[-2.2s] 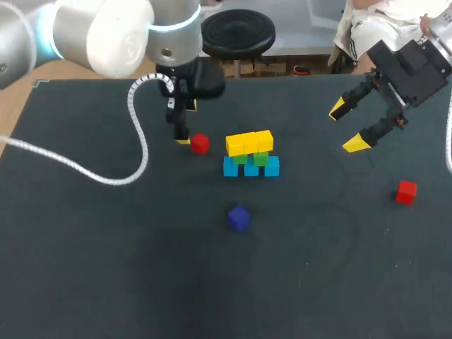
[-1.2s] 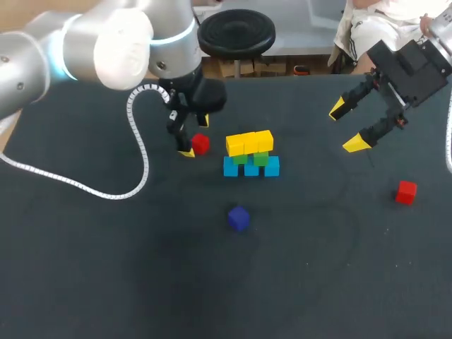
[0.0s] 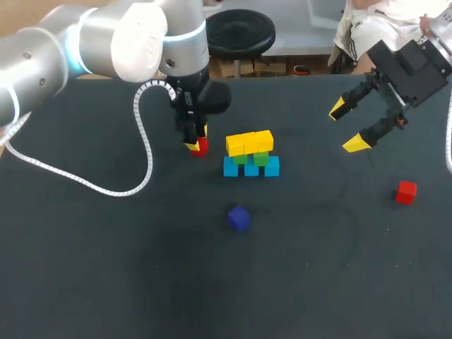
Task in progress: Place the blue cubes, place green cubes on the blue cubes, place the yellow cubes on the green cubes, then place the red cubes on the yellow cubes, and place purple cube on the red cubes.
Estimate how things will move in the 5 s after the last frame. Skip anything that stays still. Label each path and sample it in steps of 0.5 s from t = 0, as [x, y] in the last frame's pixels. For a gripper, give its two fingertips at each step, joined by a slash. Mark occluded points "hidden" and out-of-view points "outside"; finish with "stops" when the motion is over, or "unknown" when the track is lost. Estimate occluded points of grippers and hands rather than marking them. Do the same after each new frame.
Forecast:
red cube: [200, 146] [200, 146] [200, 146] [200, 146] [199, 144] [196, 134] [193, 124] [192, 115] [200, 111] [206, 108] [210, 109]
robot's left gripper: [201, 137]/[195, 148] [197, 131]/[186, 155] [198, 129]/[189, 153] [196, 129]/[188, 152] [199, 132]/[192, 152] [199, 137]/[196, 146] [181, 117]/[182, 125] [185, 110]/[188, 119] [201, 99]/[204, 110] [198, 100]/[201, 112] [198, 100]/[201, 113]

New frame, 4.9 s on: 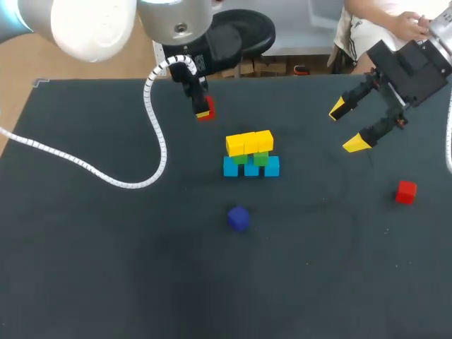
red cube: [206, 109] [230, 112] [237, 123] [244, 135] [249, 141] [249, 139] [247, 137] [243, 138] [243, 135] stops
robot's left gripper: [198, 100]/[201, 112] [220, 102]/[225, 114] [235, 124]/[242, 135] [237, 133]/[245, 144] [242, 136]/[248, 147] [242, 132]/[247, 142] [239, 132]/[244, 142] [235, 132]/[240, 142] [236, 128]/[241, 138] [235, 128]/[240, 137] [236, 125]/[240, 135]

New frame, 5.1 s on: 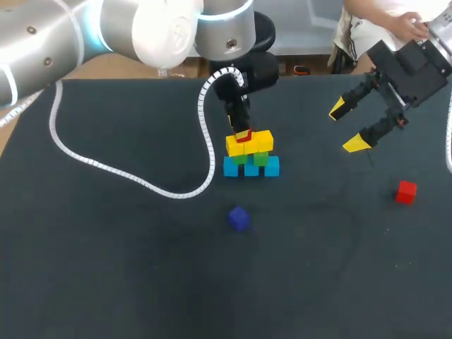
robot's left gripper: [236, 125]/[240, 135] [235, 126]/[240, 136] [237, 126]/[241, 136] [236, 127]/[241, 136] [235, 124]/[241, 138] [240, 100]/[252, 130] [233, 91]/[245, 126] [214, 105]/[227, 139] [210, 115]/[223, 149] [207, 124]/[216, 156] [202, 124]/[208, 156]

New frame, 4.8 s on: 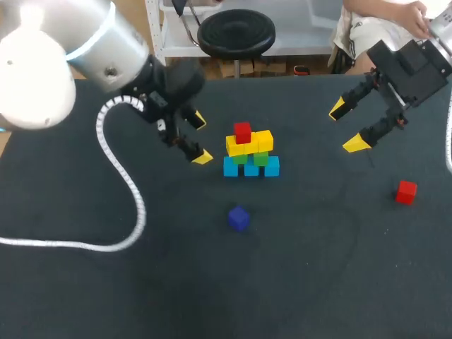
robot's left gripper: [200, 128]/[206, 160] [204, 123]/[209, 155] [184, 113]/[189, 143] [180, 109]/[184, 138] stops
robot's right gripper: [345, 147]/[333, 118] [345, 147]/[333, 118] [345, 147]/[333, 118] [345, 147]/[333, 118] [350, 145]/[338, 115] [417, 180]/[411, 154] [448, 221]/[446, 191] [440, 223]/[438, 189] [427, 208]/[422, 175] [422, 215]/[417, 183] [417, 213]/[413, 182]

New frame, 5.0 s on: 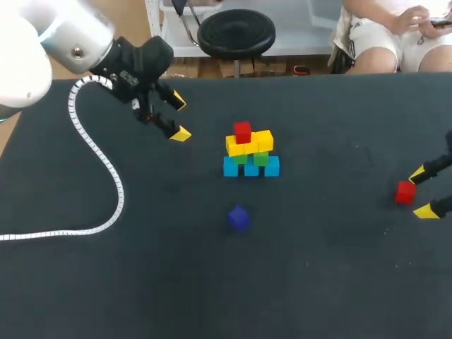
red cube: [405, 192] [405, 192] [405, 191] [395, 173] [384, 155] [353, 134] [325, 121] [325, 121] [291, 117] [282, 128] [274, 131]
robot's right gripper: [417, 213]/[413, 182] [414, 208]/[407, 178] [409, 205]/[404, 181] [405, 197]/[403, 186] [396, 167]/[392, 155] [356, 135]/[350, 124] [329, 125]/[321, 114] [329, 125]/[322, 114] [296, 120]/[288, 109] [281, 130]/[275, 120] [278, 136]/[271, 127]

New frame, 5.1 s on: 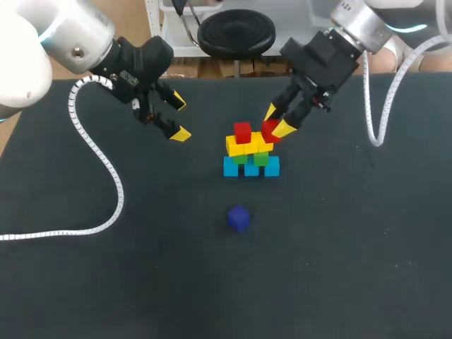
red cube: [272, 131] [266, 129] [264, 131] [264, 133] [263, 134] [261, 136] stops
robot's right gripper: [275, 134]/[268, 125] [270, 132]/[263, 123] [268, 134]/[261, 126] [266, 136]/[260, 128] [267, 137]/[261, 130] [264, 138]/[259, 130] [264, 135]/[259, 128] stops

